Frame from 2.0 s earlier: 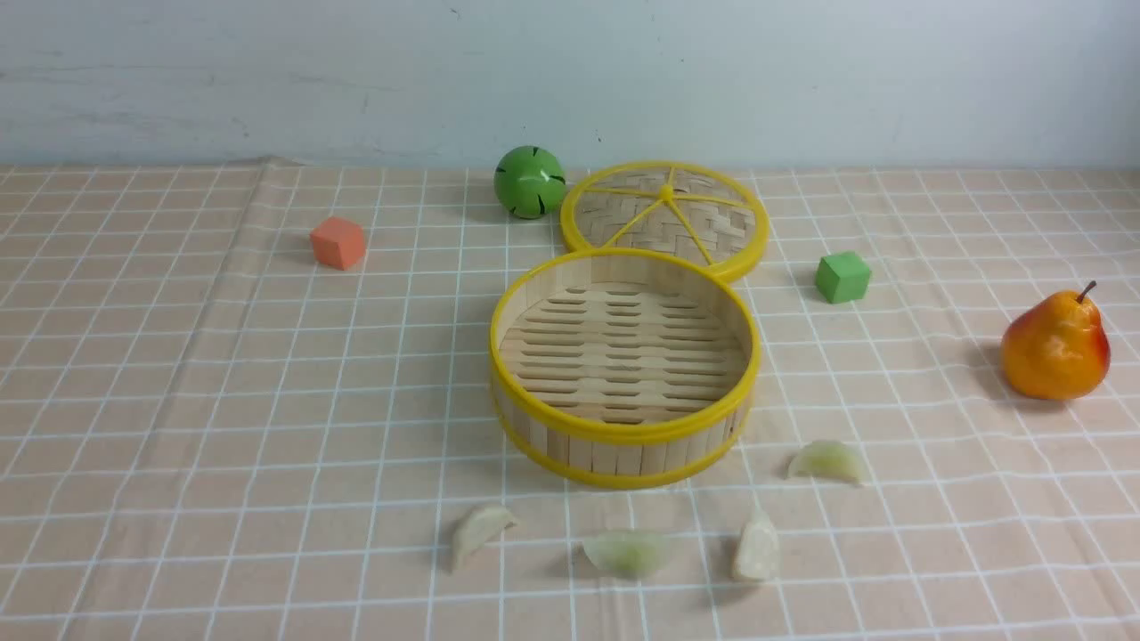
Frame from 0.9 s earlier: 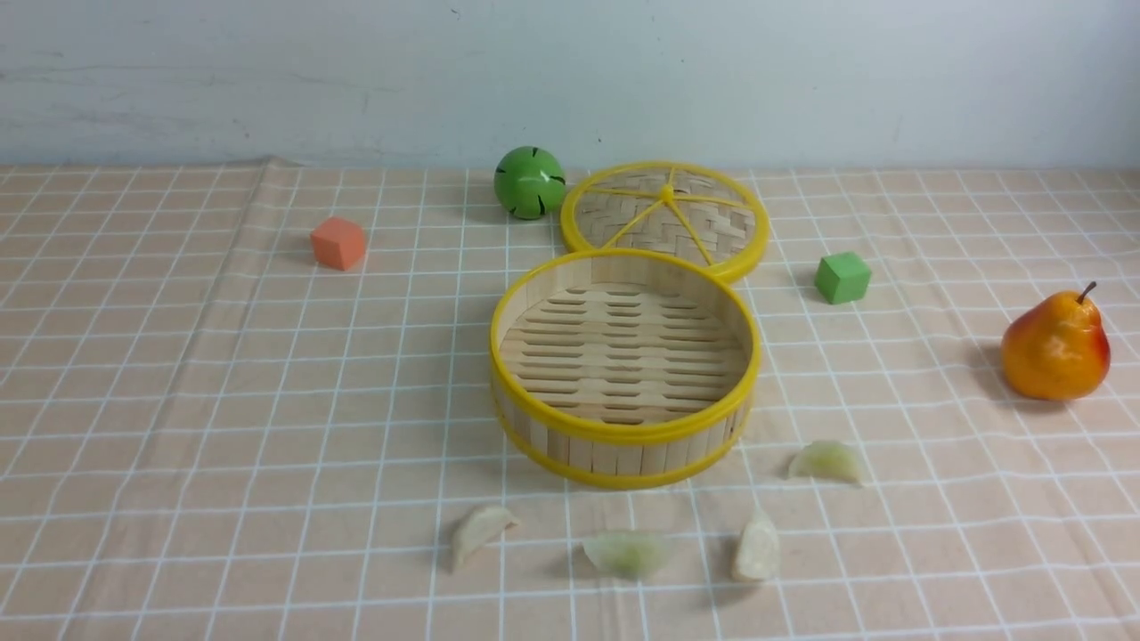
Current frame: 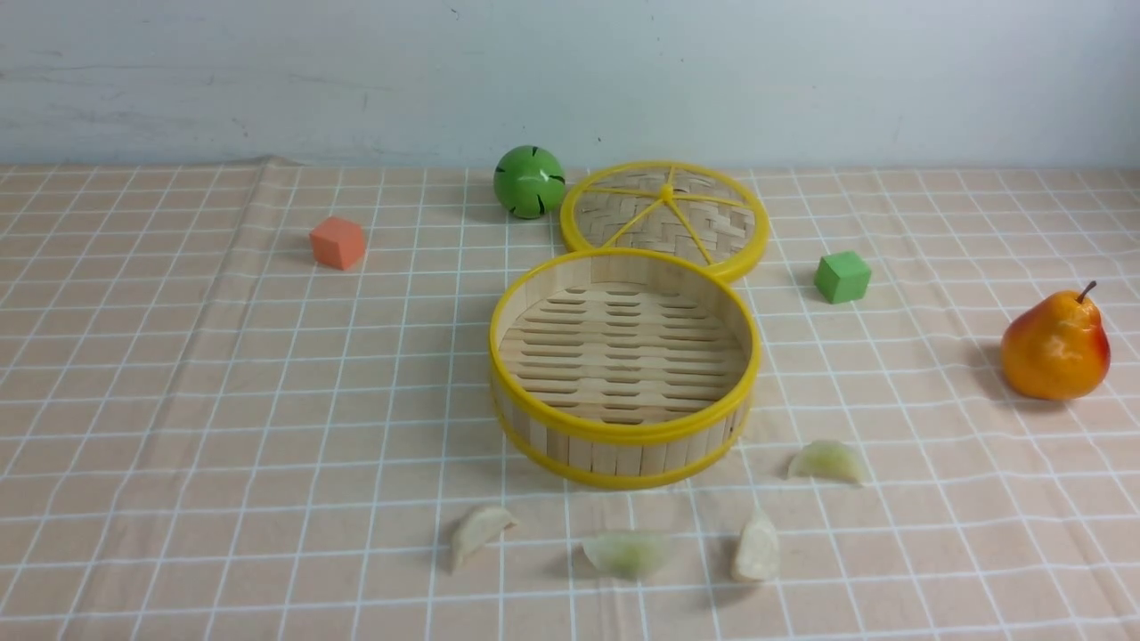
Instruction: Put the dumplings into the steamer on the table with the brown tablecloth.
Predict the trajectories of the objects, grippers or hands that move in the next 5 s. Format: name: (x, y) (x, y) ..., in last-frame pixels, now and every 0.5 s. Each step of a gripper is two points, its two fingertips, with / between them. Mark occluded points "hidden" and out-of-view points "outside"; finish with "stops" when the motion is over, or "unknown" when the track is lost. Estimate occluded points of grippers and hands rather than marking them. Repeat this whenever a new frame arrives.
white dumpling: (479, 532) (479, 532) (479, 532) (479, 532) (479, 532) (476, 536) (527, 422) (595, 324) (574, 351) stops
robot's left gripper: outside outside/(65, 631) (56, 525)/(57, 524) (255, 548)/(255, 548) (436, 496)/(462, 517) (451, 510)/(501, 550) (515, 419)/(546, 436) (586, 310)/(618, 318) (547, 339)/(599, 349) (634, 314)/(702, 351) (648, 512)/(675, 584)
robot's right gripper: outside outside outside (960, 633)/(961, 631) outside outside outside outside outside (988, 516)/(997, 504) (1075, 521)/(1087, 505)

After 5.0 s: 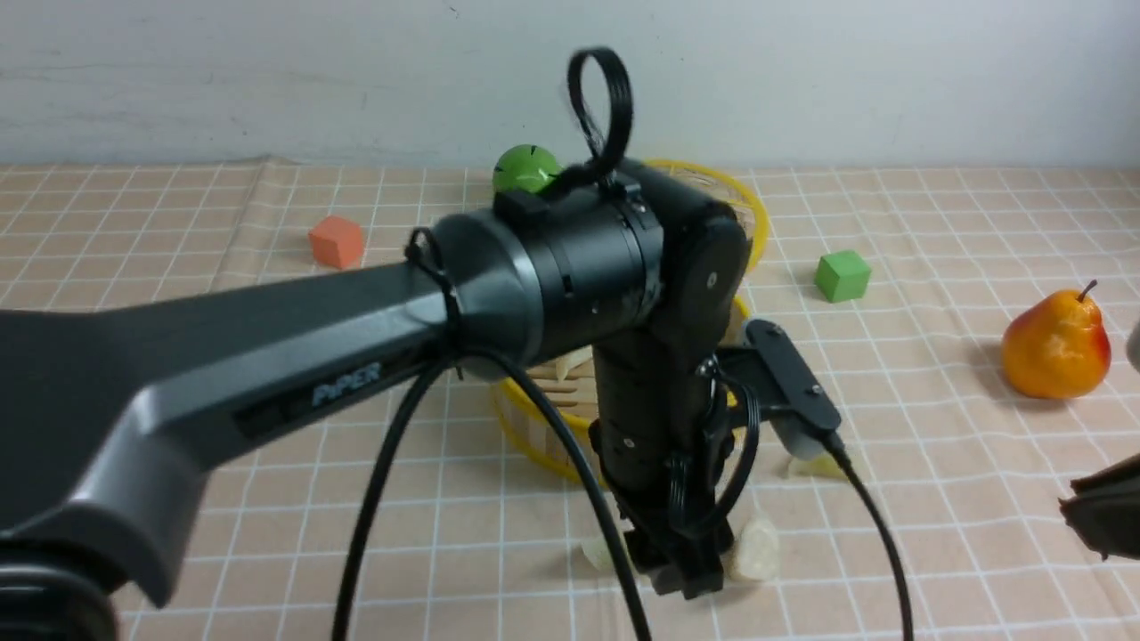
pale green dumpling: (627, 554) (623, 543) (627, 528) (644, 459) (656, 339) (642, 361) (639, 360) (639, 370) stops
white dumpling: (757, 550) (757, 550) (757, 550) (757, 550) (757, 550) (757, 550) (757, 550) (753, 522) (744, 453) (735, 383) (697, 351)
robot's left gripper: (648, 512)/(675, 584) (630, 522)/(654, 587) (610, 530)/(632, 573) (673, 407)/(710, 441) (645, 331)/(685, 344) (628, 330)/(687, 350) (556, 53)/(565, 55) (368, 101)/(368, 101) (119, 393)/(119, 393) outside outside
robot's right gripper: (1075, 521)/(1087, 505) (1087, 541)/(1101, 523) (1087, 541)/(1101, 524) (1080, 534)/(1095, 515) (1064, 542)/(1078, 522) (1069, 536)/(1085, 518) (929, 501)/(950, 489) (713, 548)/(794, 522) (719, 570)/(766, 557) (729, 441)/(770, 424) (641, 342)/(679, 329)

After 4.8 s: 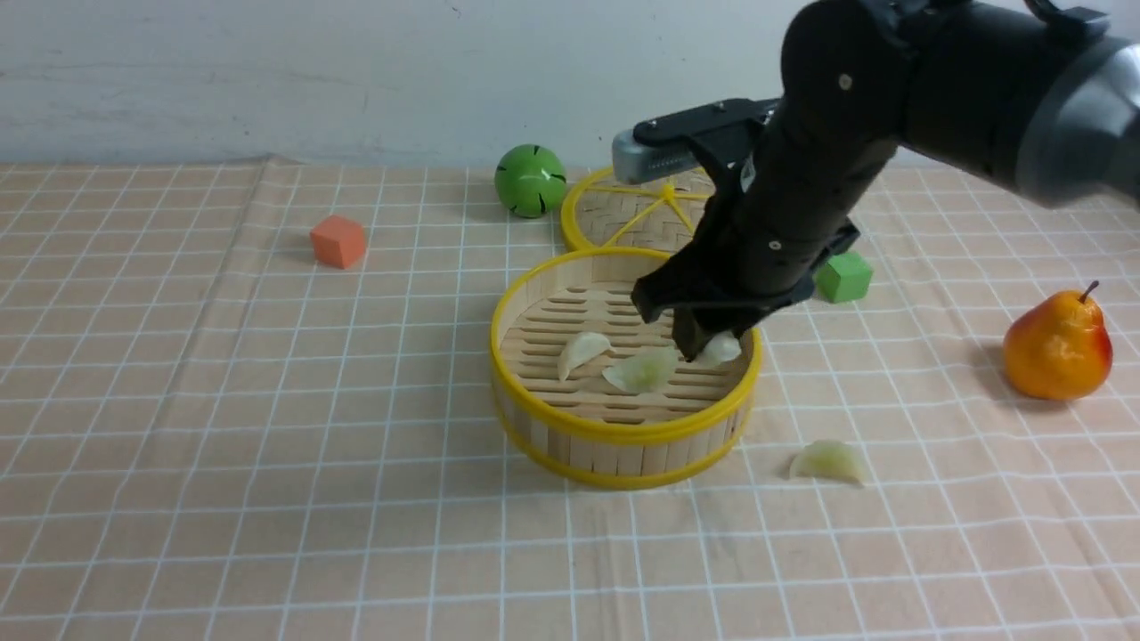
white dumpling: (718, 342) (666, 365) (614, 387) (604, 392) stops
pale green dumpling: (828, 463) (828, 463) (828, 463) (828, 463) (828, 463) (823, 467) (767, 424) (700, 368) (647, 320) stops
robot's left gripper: outside outside outside outside (18, 385)/(21, 387) (67, 391)/(71, 392) (69, 390)/(73, 392) (94, 399)/(100, 402) (213, 507)/(220, 511) (151, 592)/(157, 596) outside
robot's right gripper: (686, 347)/(726, 332) (586, 385)/(621, 370) (573, 388)/(637, 357) (723, 358)/(780, 322) (838, 470)/(885, 433) (805, 479)/(831, 451) (795, 352)/(816, 339) (648, 323)/(669, 314) (651, 316)/(697, 298) (765, 93)/(767, 92) (878, 155)/(880, 154)

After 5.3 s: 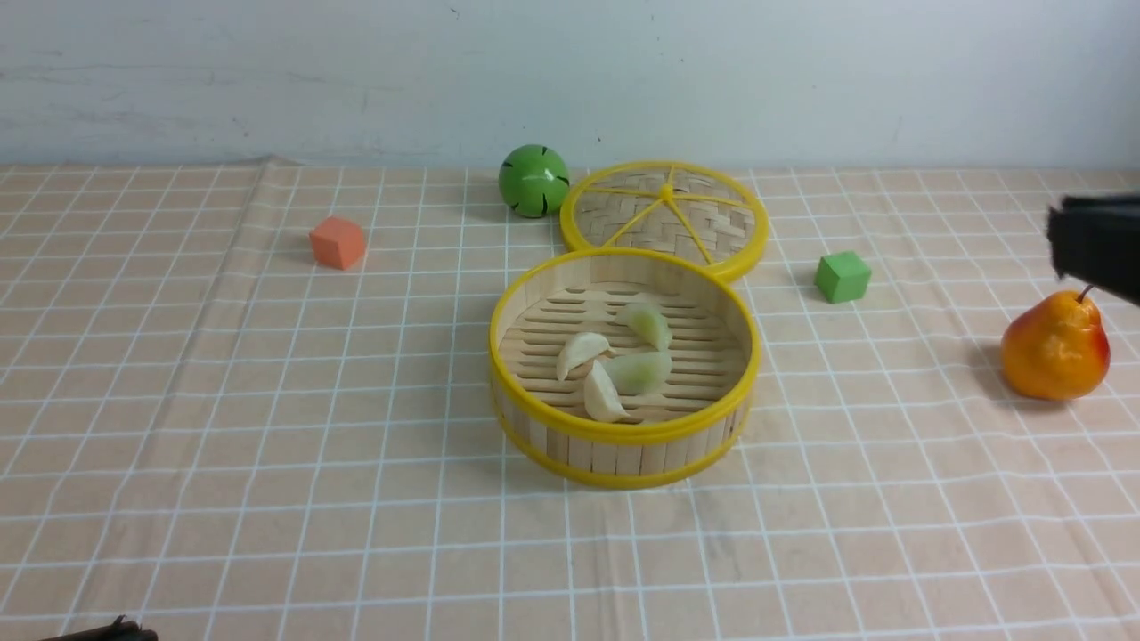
robot's left gripper: outside outside outside outside outside outside outside (47, 535)/(47, 535) outside outside outside
robot's right gripper: (1056, 243)/(1059, 241) outside outside outside outside outside stops

